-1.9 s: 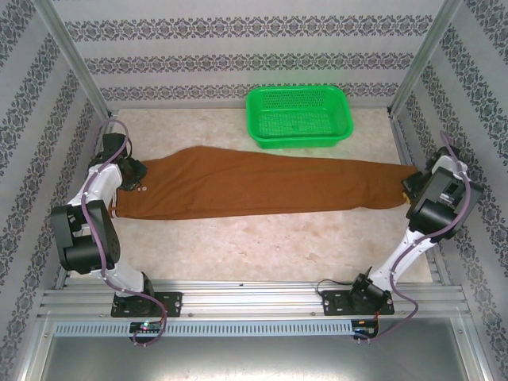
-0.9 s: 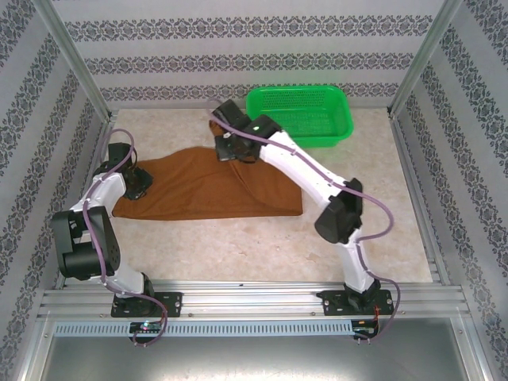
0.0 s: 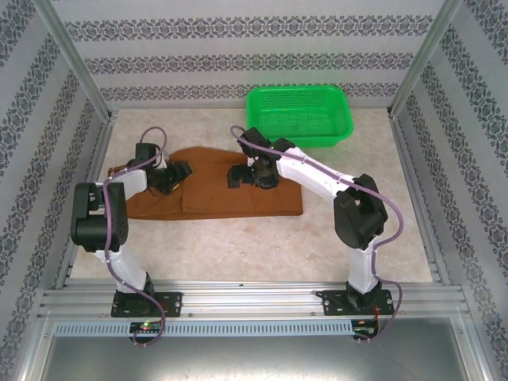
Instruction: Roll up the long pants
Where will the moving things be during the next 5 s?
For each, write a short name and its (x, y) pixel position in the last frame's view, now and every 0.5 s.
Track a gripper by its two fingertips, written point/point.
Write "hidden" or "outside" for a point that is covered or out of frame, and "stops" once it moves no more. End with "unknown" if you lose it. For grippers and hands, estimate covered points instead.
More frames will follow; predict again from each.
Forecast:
brown long pants: (210, 184) (209, 183) (198, 183) (188, 185) (196, 187) (206, 190) (215, 193) stops
robot's left gripper: (179, 184)/(191, 174) (199, 175)/(200, 175) (147, 137)/(148, 136) (110, 177)/(122, 168) (127, 182)/(134, 177) (152, 191)/(152, 191) (180, 163)/(180, 163) (191, 134)/(207, 131) (195, 137)/(222, 140) (205, 210)/(228, 232) (225, 236)/(235, 264)
robot's right gripper: (235, 184)/(261, 184) (240, 185)/(265, 187) (265, 166)/(289, 172) (262, 168)/(285, 175) (256, 170)/(277, 175) (265, 180)/(266, 180) (259, 235)/(260, 235) (237, 243)/(262, 231) (255, 223)/(281, 216) (283, 204)/(310, 207) (293, 205)/(318, 211)

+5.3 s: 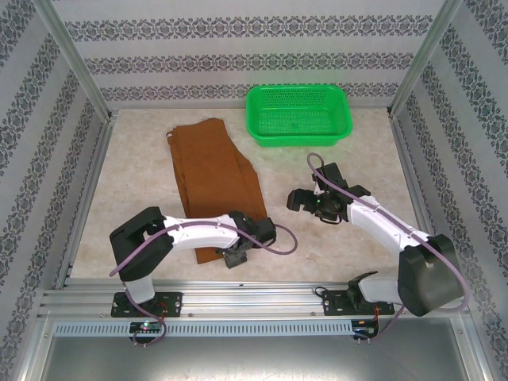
brown long pants: (218, 192) (220, 189) (220, 189) (220, 189) (221, 186) (228, 189) (227, 184) (225, 180) stops
robot's left gripper: (222, 235)/(230, 257) (237, 235)/(241, 243) (229, 237)/(238, 253) (224, 239)/(233, 254) (228, 241)/(229, 242) (250, 241)/(250, 241) (249, 222)/(251, 223) (248, 218)/(249, 219) (233, 206)/(238, 208) (246, 217)/(251, 223) (245, 228)/(248, 230)
robot's right gripper: (292, 204)/(317, 210) (292, 204)/(317, 211) (296, 205)/(320, 213) (295, 206)/(319, 214) (296, 210)/(319, 218) (300, 209)/(317, 216) (299, 208)/(299, 208) (279, 191)/(279, 192) (264, 185)/(264, 186) (257, 183)/(258, 183) (259, 186)/(260, 186)

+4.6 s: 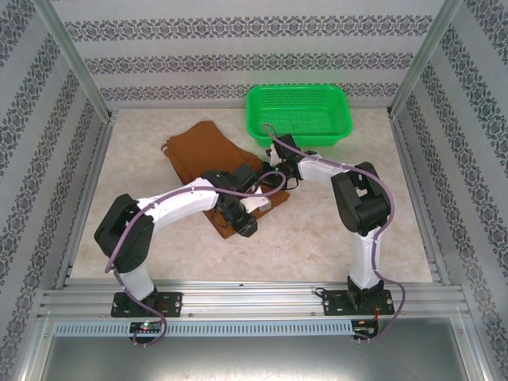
brown long pants: (224, 179) (224, 179) (224, 179) (224, 177) (223, 175) (222, 175) (222, 175) (222, 175) (221, 170) (226, 175) (237, 193)
robot's left gripper: (248, 228)/(251, 232) (245, 228)/(248, 230) (241, 217)/(241, 217) (232, 212)/(233, 212) (233, 210)/(233, 210) (229, 214)/(242, 226) (230, 213)/(244, 231) (230, 214)/(243, 230) (230, 210)/(230, 210) (234, 221)/(234, 221) (258, 232)/(259, 232)
robot's right gripper: (257, 183)/(258, 183) (261, 186)/(261, 186) (268, 184)/(268, 184) (269, 184)/(270, 184) (264, 188)/(264, 188) (264, 198)/(264, 199) (264, 198)/(264, 198) (264, 198)/(264, 198) (263, 196)/(263, 196) (275, 186)/(275, 186) (288, 172)/(289, 173)

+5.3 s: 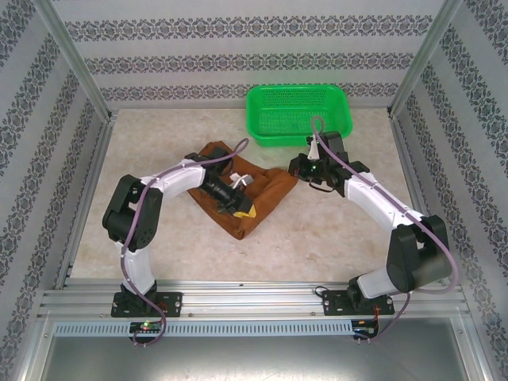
brown long pants: (239, 190) (231, 187) (227, 186) (221, 184) (220, 183) (220, 183) (220, 183) (220, 182) (221, 180) (223, 172) (225, 179)
robot's left gripper: (253, 216)/(253, 216) (239, 212)/(239, 212) (235, 213)/(236, 213) (220, 194)/(227, 196) (229, 208)/(238, 222) (231, 207)/(239, 222) (236, 207)/(244, 227) (230, 207)/(242, 226) (229, 205)/(241, 225) (232, 206)/(232, 206) (252, 218)/(252, 218)
robot's right gripper: (290, 168)/(290, 169) (272, 185)/(272, 185) (252, 182)/(252, 183) (244, 185)/(245, 185) (247, 186)/(247, 186) (247, 186)/(247, 186) (247, 186)/(247, 186) (247, 187)/(248, 187) (248, 188)/(248, 188) (250, 177)/(251, 177) (261, 178)/(264, 179)

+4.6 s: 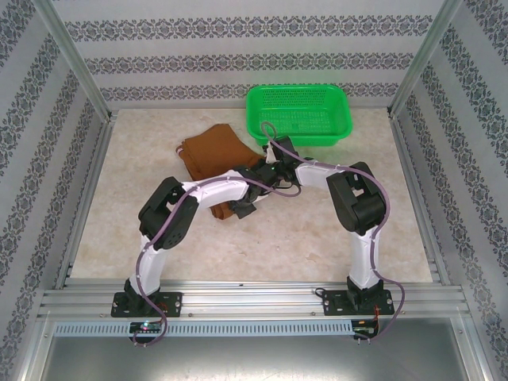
brown long pants: (223, 170) (226, 181) (228, 193) (231, 205) (224, 202) (220, 201) (214, 200) (214, 200) (214, 200) (211, 191) (212, 189)
robot's left gripper: (232, 206)/(232, 206) (252, 224)/(253, 224) (261, 233)/(261, 233) (251, 216)/(251, 215) (240, 218)/(241, 218) (238, 218)/(238, 218) (219, 201)/(227, 201) (242, 207)/(255, 221) (234, 210)/(242, 226) (218, 205)/(230, 222) (217, 203)/(229, 221)
robot's right gripper: (251, 177)/(251, 177) (272, 169)/(277, 172) (284, 154)/(291, 158) (285, 162)/(292, 166) (263, 183)/(263, 183) (240, 185)/(240, 185) (230, 191)/(231, 191) (230, 191)/(231, 192) (231, 191)/(231, 191) (231, 188)/(231, 189) (231, 186)/(231, 186)

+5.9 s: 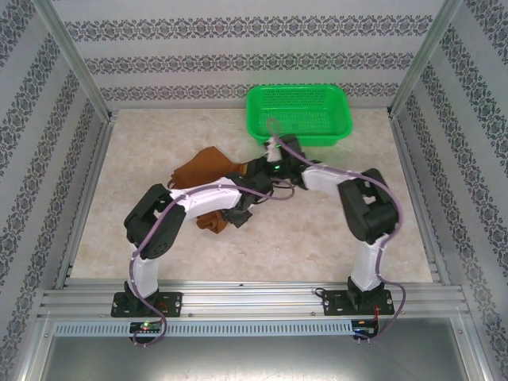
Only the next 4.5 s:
brown long pants: (214, 188) (229, 207) (233, 215) (231, 215) (228, 214) (225, 214) (219, 213) (211, 212) (209, 212) (206, 211)
robot's left gripper: (229, 216)/(230, 216) (249, 230)/(250, 231) (258, 225)/(258, 224) (248, 226)/(249, 226) (242, 225)/(242, 224) (240, 225)/(240, 225) (226, 214)/(231, 214) (217, 213)/(225, 216) (224, 210)/(237, 223) (209, 218)/(226, 230)
robot's right gripper: (245, 171)/(251, 174) (267, 156)/(275, 161) (269, 173)/(278, 178) (247, 191)/(265, 194) (251, 195)/(269, 198) (246, 197)/(246, 197) (233, 199)/(234, 199) (231, 203)/(231, 203) (231, 204)/(232, 204) (230, 208)/(230, 208)

